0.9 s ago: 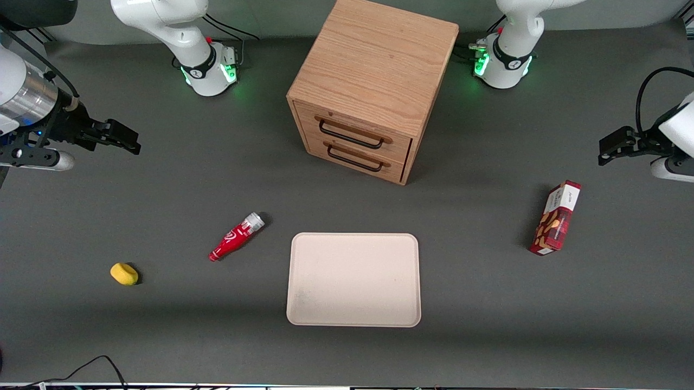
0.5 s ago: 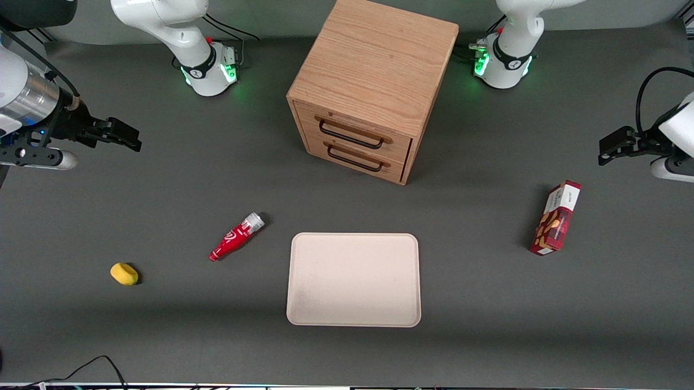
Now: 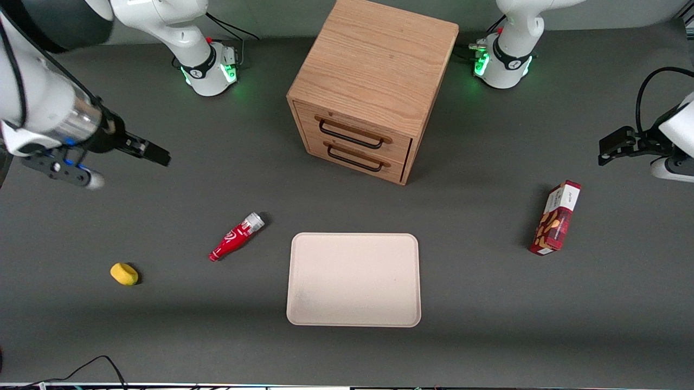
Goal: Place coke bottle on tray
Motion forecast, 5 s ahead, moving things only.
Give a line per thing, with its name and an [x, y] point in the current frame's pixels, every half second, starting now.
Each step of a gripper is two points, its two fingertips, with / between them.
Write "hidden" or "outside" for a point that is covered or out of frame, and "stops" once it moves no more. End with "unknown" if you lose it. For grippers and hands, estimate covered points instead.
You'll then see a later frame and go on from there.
red coke bottle: [237, 236] [237, 236] [237, 236] [237, 236] [237, 236] [237, 236] [214, 233] [198, 222] [197, 215] [246, 236] [294, 257]
gripper: [129, 147]/[165, 160] [196, 187]/[222, 209] [219, 213]/[241, 235] [230, 229]/[249, 249] [234, 227]/[253, 246] [239, 229]/[250, 240] [219, 227]/[233, 235] [159, 221]/[180, 225] [197, 208]/[220, 205] [266, 239]/[285, 238] [297, 255]/[314, 254]

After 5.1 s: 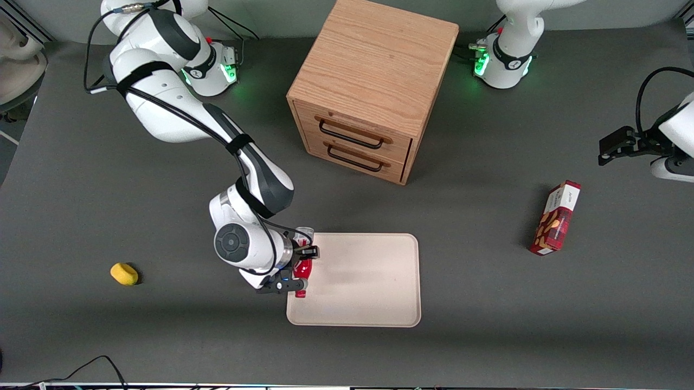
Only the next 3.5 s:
gripper: [299, 257]/[315, 255] [300, 265]/[316, 263] [294, 266]/[322, 262] [294, 266]/[322, 262] [294, 267]/[322, 263] [274, 276]/[306, 272] [160, 230]/[203, 232] [70, 166]/[110, 175]

